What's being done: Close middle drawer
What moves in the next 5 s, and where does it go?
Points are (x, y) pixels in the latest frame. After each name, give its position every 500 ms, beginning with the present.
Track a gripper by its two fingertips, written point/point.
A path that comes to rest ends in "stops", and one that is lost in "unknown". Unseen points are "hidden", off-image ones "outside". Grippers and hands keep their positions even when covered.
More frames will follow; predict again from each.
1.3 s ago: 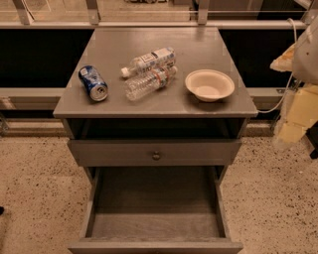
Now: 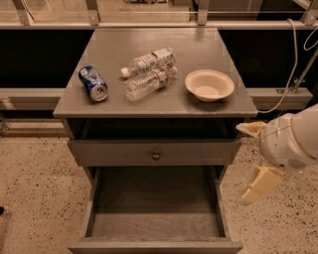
gray wooden drawer with knob: (156, 210) (156, 210) (156, 210) (156, 210) (156, 210) (156, 210) (156, 210) (156, 210) (156, 210) (156, 208) (156, 200)
robot gripper: (237, 127)/(241, 202) (229, 141)/(230, 214) (221, 154)/(220, 227) (215, 163)/(212, 235) (207, 175)/(207, 237) (198, 200)/(200, 240) (196, 235)/(196, 242) (195, 249)/(195, 251) (189, 252)/(189, 252) (182, 252)/(182, 252) (180, 245)/(180, 248)

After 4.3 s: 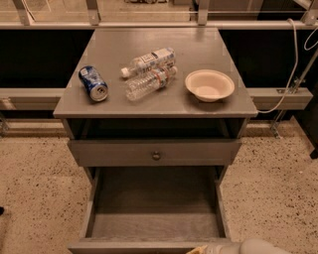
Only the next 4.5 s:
gray wooden drawer with knob: (156, 210) (156, 202) (156, 194) (156, 194) (156, 192) (156, 189) (156, 185) (156, 179) (157, 176) (157, 174)
robot gripper: (183, 252)/(183, 252) (181, 248)/(181, 249) (178, 241)/(178, 245) (178, 234)/(178, 237) (178, 225)/(178, 228) (179, 216)/(179, 219) (181, 208)/(181, 211) (182, 200)/(182, 203) (181, 193)/(181, 196) (180, 188)/(180, 191)

